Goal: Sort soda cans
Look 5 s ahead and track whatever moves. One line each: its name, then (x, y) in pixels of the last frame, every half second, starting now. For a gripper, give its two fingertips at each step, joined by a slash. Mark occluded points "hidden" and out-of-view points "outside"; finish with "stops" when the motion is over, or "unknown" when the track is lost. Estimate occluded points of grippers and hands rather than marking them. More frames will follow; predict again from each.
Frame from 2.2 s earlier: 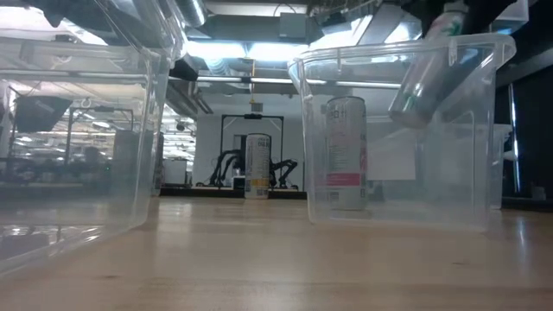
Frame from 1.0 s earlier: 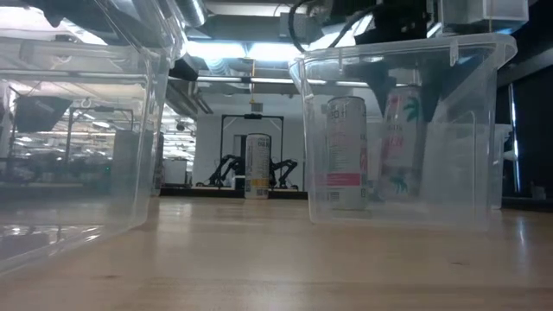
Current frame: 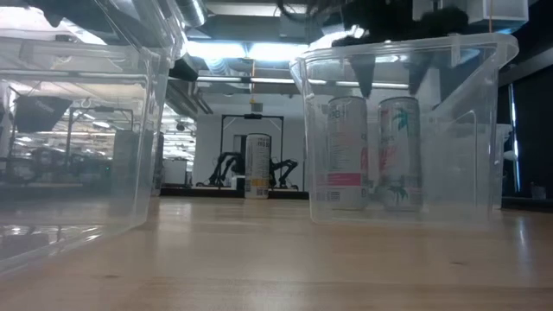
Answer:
robot's left gripper: (196, 79)/(198, 79) (194, 82)/(196, 81) (195, 81)/(197, 80) (200, 71)/(202, 72) (201, 68)/(204, 67) (201, 70)/(203, 69) (200, 70)/(202, 70) (200, 72)/(202, 71) (203, 67)/(204, 65) stops
robot's right gripper: (412, 94)/(368, 97) (428, 30)/(376, 43) outside outside outside outside outside outside outside outside outside

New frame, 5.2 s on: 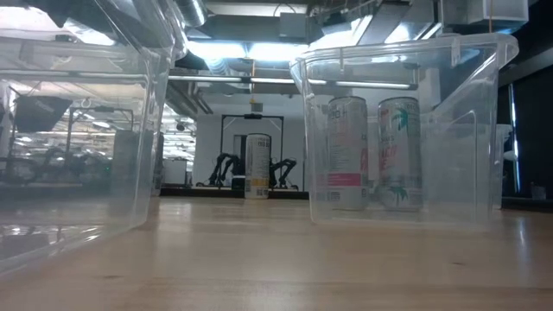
white can with palm trees and pink lettering: (400, 154) (391, 152) (390, 151) stops
white can with pink stripe: (348, 153) (339, 154) stops
white can with pink stripe: hidden (437, 10) (396, 27) (345, 49) (321, 93) (317, 129) (311, 148) (302, 149) stops
clear plastic bin: (404, 132) (345, 131) (332, 131) (330, 131) (329, 131) (326, 132) stops
robot's left gripper: (203, 67)/(204, 65) (203, 67)/(204, 65) (203, 67)/(204, 65) (203, 67)/(204, 65) (203, 67)/(204, 65) (203, 67)/(204, 65) (203, 67)/(204, 65) (200, 49)/(198, 46) (184, 51)/(181, 42) (183, 63)/(181, 53) (182, 66)/(182, 57)
robot's right gripper: outside outside outside (369, 3)/outside (352, 67)/(320, 57) (343, 115)/(310, 108) (348, 116)/(303, 105) (371, 23)/(321, 12) (395, 9)/outside (395, 44)/(388, 25) (383, 54)/(379, 40)

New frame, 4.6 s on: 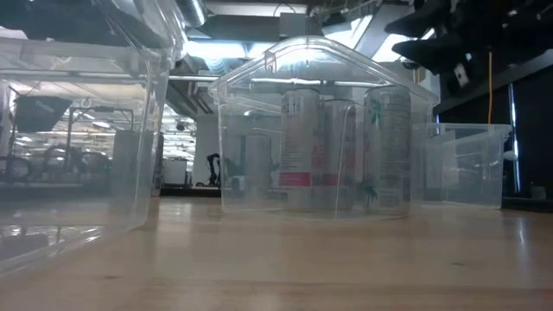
robot's left gripper: (182, 64)/(182, 55) (182, 66)/(182, 57) (182, 66)/(182, 57) (182, 66)/(182, 57) (183, 60)/(184, 53) (190, 43)/(193, 31) (197, 36)/(201, 27) (194, 45)/(198, 40) (187, 63)/(193, 59) (184, 71)/(197, 68) (168, 104)/(182, 106)
robot's right gripper: (390, 47)/(384, 31) (383, 54)/(379, 41) (384, 55)/(379, 42) (393, 89)/(385, 75) (380, 63)/(376, 49) (380, 62)/(375, 49) (368, 45)/(367, 32) (330, 61)/(325, 36) (317, 93)/(309, 70) (314, 92)/(305, 68) (322, 105)/(309, 81)

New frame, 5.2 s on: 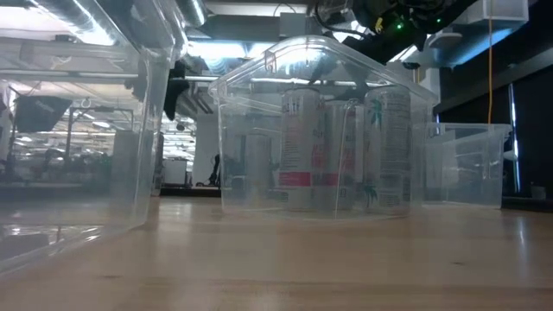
robot's left gripper: (159, 117)/(172, 120) (154, 129)/(167, 132) (148, 136)/(161, 140) (151, 137)/(162, 140) (150, 135)/(161, 139) (153, 125)/(165, 129) (149, 125)/(162, 129) (150, 129)/(167, 132) (151, 126)/(170, 131) (151, 144)/(168, 149) (153, 146)/(165, 149)

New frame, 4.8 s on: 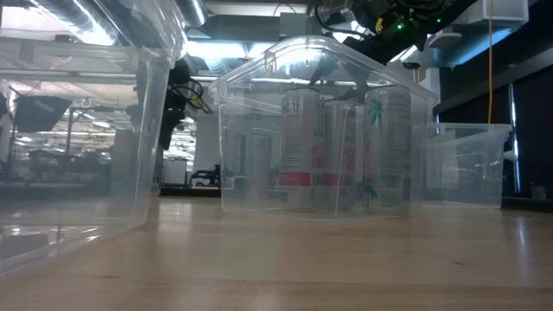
white can with pink stripe: (302, 149) (302, 149) (302, 149) (302, 149) (302, 149) (315, 147) (304, 148) (291, 147) (287, 146) stops
white can with palm trees and yellow lettering: (152, 164) (153, 163) (166, 146) (220, 83) (272, 23) (315, 21) (304, 47) (309, 23) (319, 32) (327, 73) (332, 127)
robot's left gripper: (151, 145)/(167, 150) (155, 146)/(165, 149) (172, 124)/(180, 126) (222, 67)/(229, 63) (268, 7)/outside (303, 6)/outside (285, 21)/(290, 17) outside (306, 6)/outside (318, 31)/(320, 22) (328, 82)/(330, 78)
robot's right gripper: (325, 108)/(310, 85) (325, 109)/(311, 86) (335, 102)/(320, 79) (342, 103)/(326, 81) (346, 103)/(330, 81) (363, 84)/(348, 63) stops

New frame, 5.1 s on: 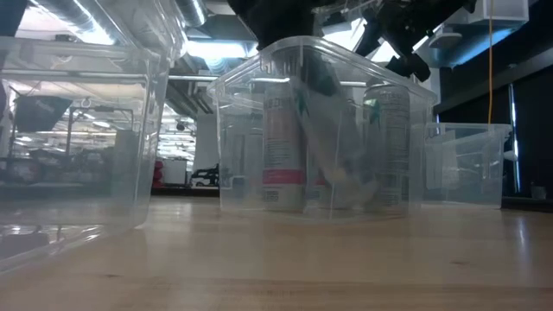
white can with pink stripe: (284, 146) (284, 146) (284, 147) (284, 147) (284, 147) (284, 147) (284, 148) (283, 151) (283, 154) (287, 157) (292, 160)
white can with palm trees and yellow lettering: (333, 138) (331, 143) (328, 144) (327, 144) (327, 144) (327, 144) (325, 146) (322, 150) (320, 153) (321, 156) (321, 159)
clear plastic bin: (321, 133) (321, 133) (321, 133) (321, 133) (321, 133) (321, 133) (318, 136) (310, 142) (304, 149) (309, 152) (314, 156)
robot's left gripper: (328, 92)/(330, 89) (339, 90)/(344, 86) (342, 75)/(349, 73) (301, 24)/(299, 11) (272, 44)/(251, 26) (279, 84)/(257, 68) (288, 95)/(278, 88) (303, 99)/(302, 97) (325, 118)/(325, 117) (333, 127)/(334, 127) (338, 126)/(339, 126)
robot's right gripper: (366, 84)/(350, 65) (366, 84)/(350, 65) (366, 84)/(350, 65) (365, 83)/(349, 64) (364, 69)/(343, 46) (380, 62)/(354, 36) stops

